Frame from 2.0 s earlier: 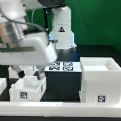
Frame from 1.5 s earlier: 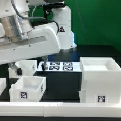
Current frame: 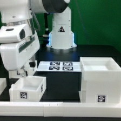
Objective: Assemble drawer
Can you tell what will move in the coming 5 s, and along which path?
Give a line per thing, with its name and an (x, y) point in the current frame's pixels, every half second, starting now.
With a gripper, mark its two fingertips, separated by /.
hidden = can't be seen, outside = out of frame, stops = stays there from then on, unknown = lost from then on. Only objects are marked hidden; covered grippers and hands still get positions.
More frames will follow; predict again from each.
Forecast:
white drawer with knob: (28, 90) (28, 90) (28, 90) (33, 89) (40, 88) (49, 89) (62, 89) (66, 91) (69, 92) (69, 94) (62, 94)
gripper: (25, 76)/(31, 68) (24, 85)/(31, 76) (29, 87)/(34, 80) (30, 84)/(31, 83) (42, 82)/(43, 81) (44, 82)/(44, 81) (57, 82)/(57, 82) (61, 85)/(61, 85) (64, 87)/(64, 86) (65, 88)/(65, 87) (58, 88)/(58, 87)

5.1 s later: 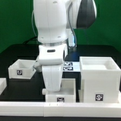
white drawer with knob: (60, 94) (63, 93) (69, 93) (71, 93) (72, 94) (73, 94) (73, 94) (73, 94) (73, 93) (78, 92) (85, 92)
gripper: (58, 88)/(58, 87) (60, 87)/(60, 86) (67, 88)/(67, 87) (69, 88)/(69, 87) (72, 88)/(72, 88) (70, 90)/(70, 86) (53, 82)/(55, 73) (39, 94)/(42, 84) (58, 96)/(59, 86) (58, 96)/(59, 87) (77, 94)/(77, 85)

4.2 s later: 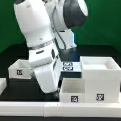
white drawer with knob: (74, 93) (81, 92) (88, 92) (96, 91) stops
gripper: (58, 96)/(59, 87) (61, 96)/(62, 86) (78, 94)/(78, 84) (68, 92)/(70, 83) (63, 90)/(66, 81) (42, 68)/(48, 63) (33, 61)/(39, 56) (26, 54)/(30, 50) (24, 55)/(28, 51) (23, 62)/(27, 57) (26, 69)/(30, 62)

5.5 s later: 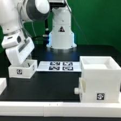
white drawer with knob: (23, 69) (22, 65) (26, 61) (35, 61) (45, 65) (51, 67) (61, 72) (61, 73) (66, 75) (66, 77) (67, 78)
gripper: (27, 68)/(29, 64) (26, 65)/(26, 65) (32, 56)/(32, 56) (38, 58)/(38, 58) (46, 62)/(46, 61) (53, 64)/(53, 64) (62, 68)/(62, 68) (59, 70)/(59, 70) (66, 72)/(66, 72) (67, 74)/(67, 74) (68, 75)/(68, 75)

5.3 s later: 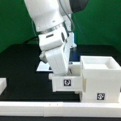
white drawer with knob: (67, 78) (66, 78) (70, 78) (69, 78) (71, 79) (74, 79) (80, 79) (80, 81) (80, 81) (80, 81) (84, 81)
gripper: (68, 75)/(68, 74) (69, 75)/(69, 74) (69, 75)/(69, 75) (68, 75)/(68, 75) (69, 76)/(69, 76) (74, 77)/(74, 76) (79, 77)/(79, 76) (79, 77)/(78, 73) (74, 68)/(72, 62) (60, 73)/(59, 65) (66, 83)/(65, 74)

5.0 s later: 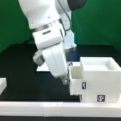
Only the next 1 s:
white drawer with knob: (84, 81) (96, 81) (96, 81)
gripper: (66, 83)/(65, 74) (77, 80)/(76, 72) (68, 80)/(68, 71)

